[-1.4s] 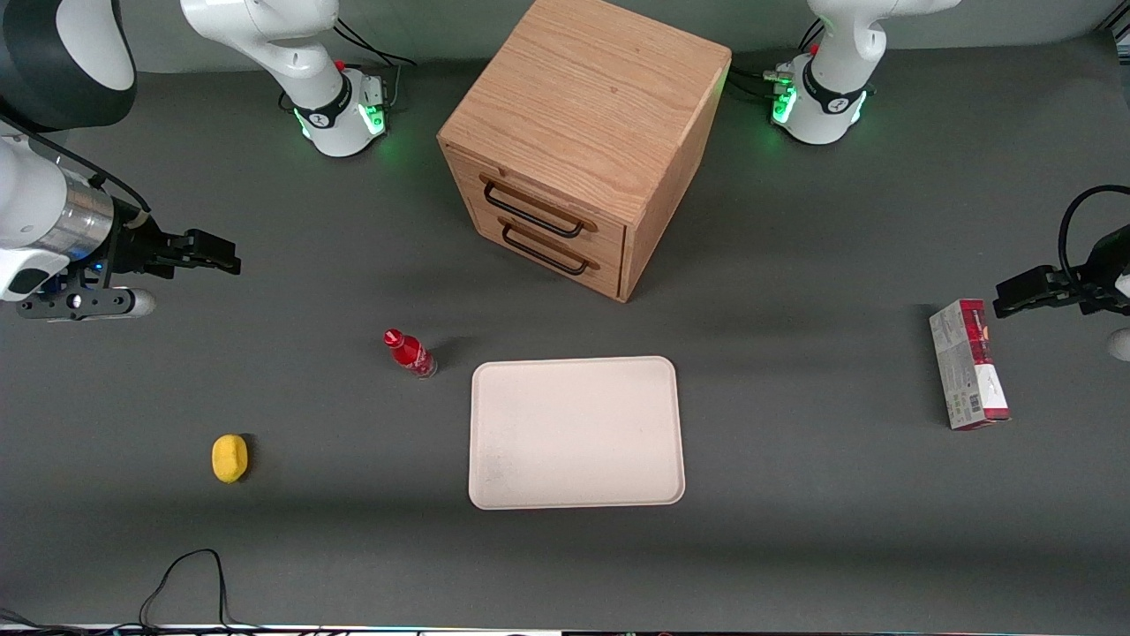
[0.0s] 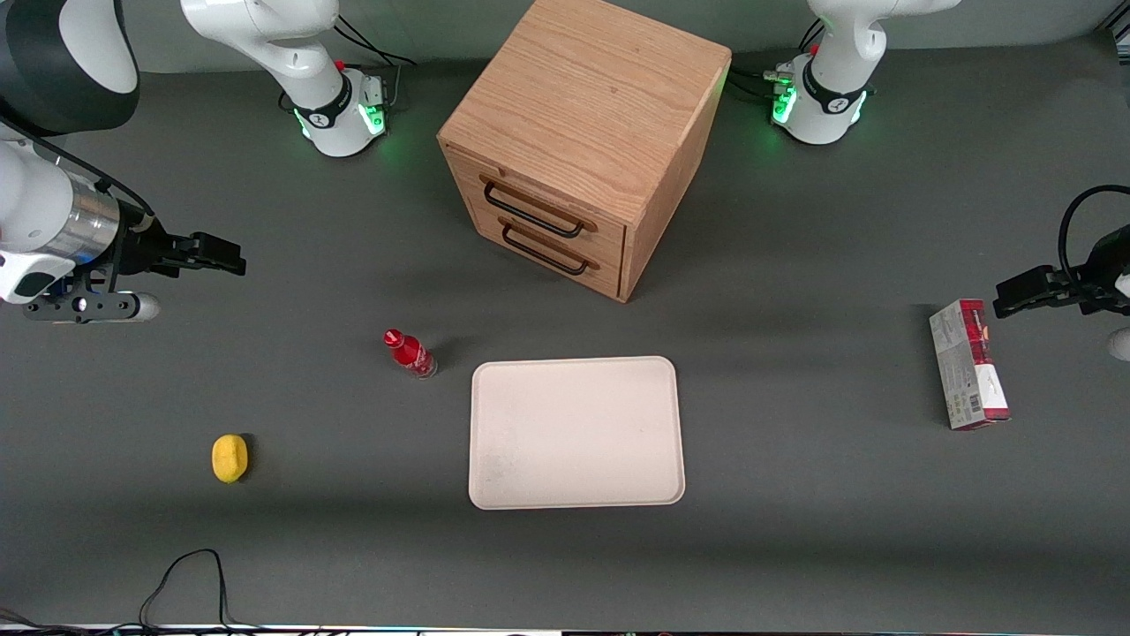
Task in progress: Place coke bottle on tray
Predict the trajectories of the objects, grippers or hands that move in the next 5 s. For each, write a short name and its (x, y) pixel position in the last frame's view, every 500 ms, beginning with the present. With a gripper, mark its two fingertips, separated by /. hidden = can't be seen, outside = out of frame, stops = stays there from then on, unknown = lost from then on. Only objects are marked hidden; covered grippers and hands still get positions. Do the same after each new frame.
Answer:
red coke bottle: (411, 355) (411, 355) (411, 355) (411, 355) (411, 355) (411, 355) (411, 355) (401, 360) (353, 341) (389, 376) (458, 431)
gripper: (183, 270)/(243, 269) (284, 271)/(347, 273) (303, 290)/(364, 294) (354, 330)/(408, 335) (369, 334)/(419, 338) (381, 333)/(418, 335) (391, 334)/(408, 335) (377, 337)/(394, 338) (303, 303)/(324, 305) (341, 344)/(361, 347) (448, 410)/(465, 415)

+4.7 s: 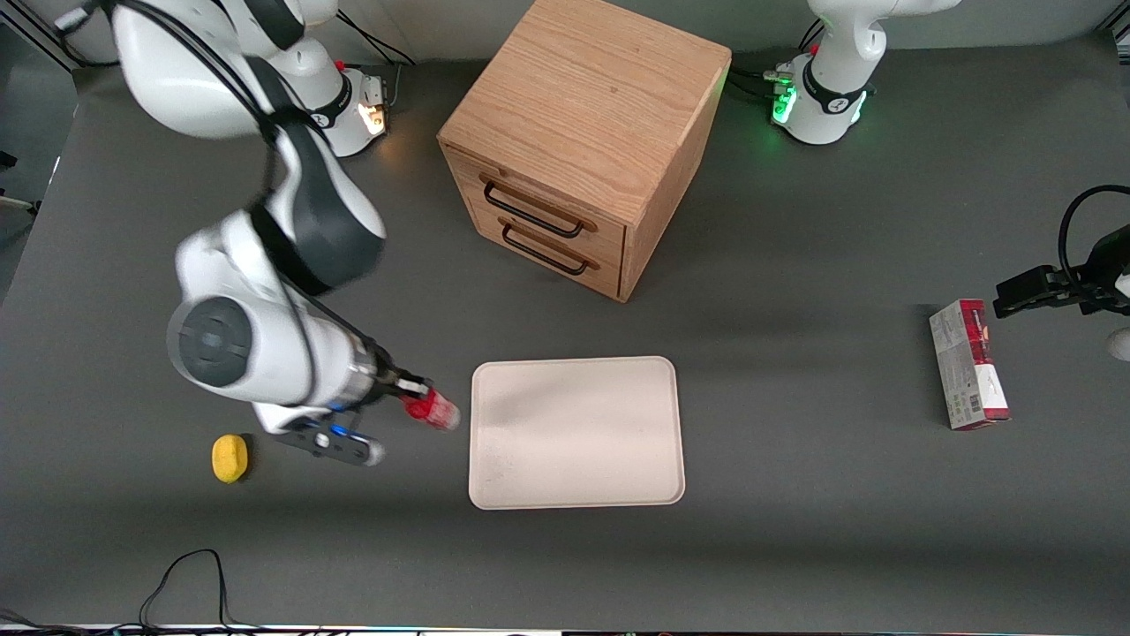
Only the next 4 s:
red coke bottle: (431, 408) (480, 449) stops
gripper: (403, 382)/(421, 387) (459, 423)/(475, 429) (467, 427)/(483, 433) (453, 427)/(486, 440) (440, 423)/(489, 443) (365, 386)/(421, 397) (225, 299)/(286, 297) (195, 259)/(256, 254) (181, 250)/(243, 244)

